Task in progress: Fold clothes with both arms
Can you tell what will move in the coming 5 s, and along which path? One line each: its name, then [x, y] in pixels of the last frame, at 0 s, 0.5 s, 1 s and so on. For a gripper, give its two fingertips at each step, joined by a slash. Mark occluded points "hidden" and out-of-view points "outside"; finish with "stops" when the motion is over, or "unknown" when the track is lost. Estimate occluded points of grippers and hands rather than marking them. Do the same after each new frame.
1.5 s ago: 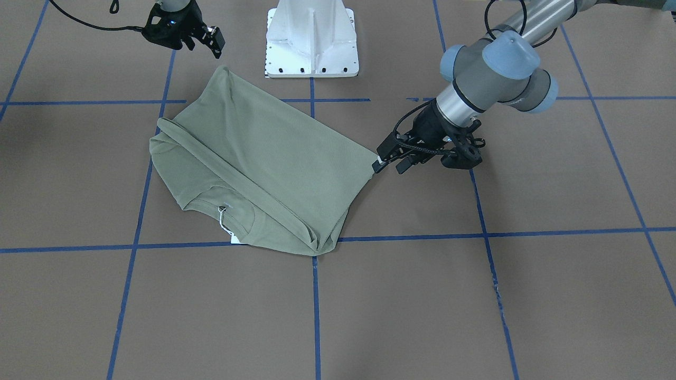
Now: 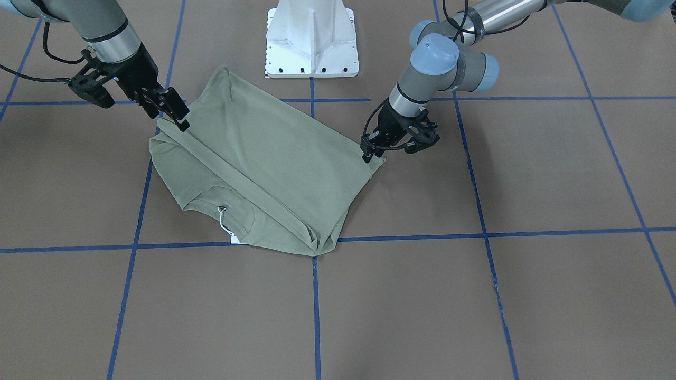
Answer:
olive green T-shirt: [263, 167] [282, 186] [300, 206] [319, 226] stops
robot's left gripper: [378, 156]/[362, 161] [387, 176]/[387, 177] [404, 257]/[403, 257] [393, 311]/[391, 311] [429, 284]/[408, 289] [453, 254]/[434, 257] [460, 250]/[441, 253] [463, 249]/[445, 252] [465, 248]/[447, 252] [464, 247]/[446, 250] [462, 245]/[443, 247]
robot's right gripper: [186, 130]/[158, 118] [186, 131]/[158, 119] [185, 131]/[158, 119] [187, 132]/[159, 120] [224, 140]/[194, 129] [281, 134]/[246, 128] [303, 128]/[267, 128] [303, 126]/[270, 130] [295, 124]/[266, 128] [273, 124]/[244, 128] [238, 113]/[207, 118]

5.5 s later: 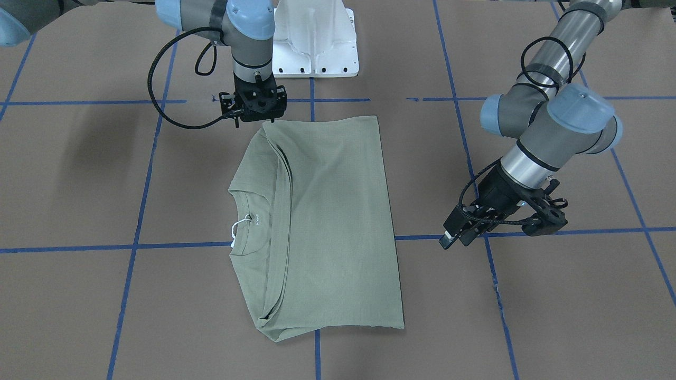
robot's right gripper: [271, 121]/[240, 126] [290, 138]/[264, 140] [285, 145]/[265, 146] [280, 148]/[266, 148] [274, 149]/[269, 149] [264, 144]/[264, 144] [256, 139]/[256, 139] [259, 140]/[250, 140] [269, 139]/[244, 134] [273, 137]/[252, 128] [273, 137]/[253, 128]

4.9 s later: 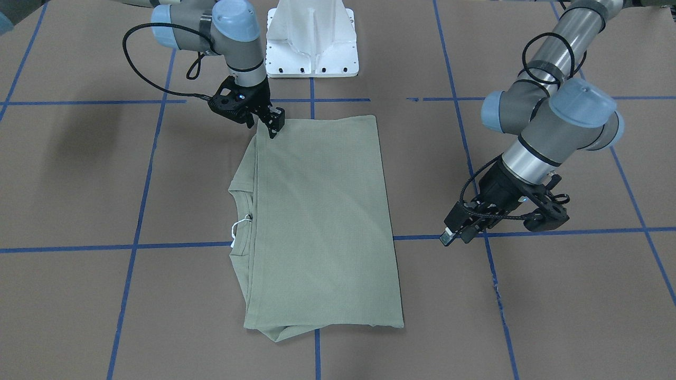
olive green T-shirt: [318, 226] [318, 226] [318, 226] [318, 226] [318, 226] [314, 220] [309, 214] stops
robot's left gripper: [462, 241]/[443, 243] [462, 241]/[443, 243] [462, 241]/[443, 243] [462, 239]/[443, 241] [464, 237]/[445, 239] [452, 225]/[435, 228] [396, 172]/[379, 174] [368, 135]/[351, 139] [366, 120]/[350, 126] [364, 112]/[349, 119] [365, 106]/[349, 113]
robot's right gripper: [273, 137]/[253, 128] [272, 138]/[252, 128] [273, 141]/[254, 131] [271, 143]/[254, 134] [263, 140]/[261, 139] [262, 131]/[261, 130] [252, 123]/[251, 122] stops

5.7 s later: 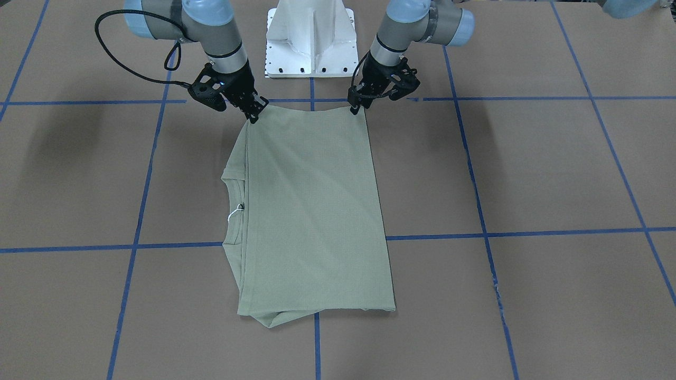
olive green T-shirt: [307, 213] [307, 213] [307, 204] [307, 189] [308, 180] [314, 201] [316, 209] stops
robot's left gripper: [364, 107]/[352, 113] [356, 109]/[355, 109] [347, 85]/[346, 85] [334, 45]/[334, 45] [344, 78]/[343, 78] [359, 143]/[358, 144] [377, 187]/[376, 188] [390, 199]/[389, 199] [409, 230]/[404, 231] [424, 238]/[404, 242] [431, 226]/[411, 227]
robot's right gripper: [255, 122]/[253, 121] [254, 123]/[252, 122] [253, 118]/[251, 117] [244, 98]/[243, 97] [254, 126]/[252, 125] [258, 177]/[257, 176] [267, 216]/[265, 215] [272, 236]/[270, 235] [278, 257]/[262, 248] [279, 261]/[245, 246] [265, 236]/[232, 224]

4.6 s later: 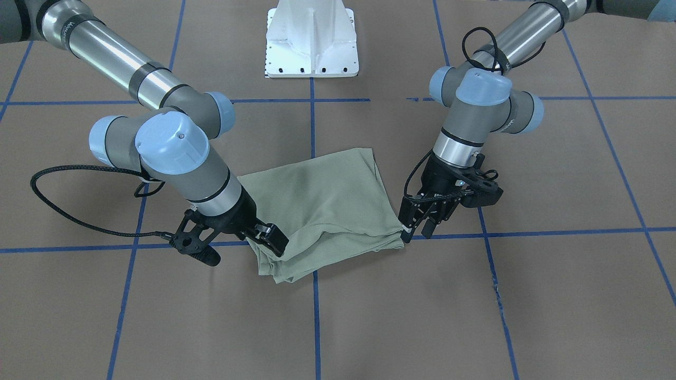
robot's left gripper: [424, 237]/[405, 241] [442, 218]/[421, 218] [518, 223]/[493, 217] [636, 235]/[597, 225] outside/[642, 199] outside/[646, 184] outside outside outside outside outside
robot's right gripper: [280, 254]/[246, 239] [247, 238]/[214, 226] [136, 255]/[97, 250] [9, 252]/outside outside outside outside outside outside outside outside

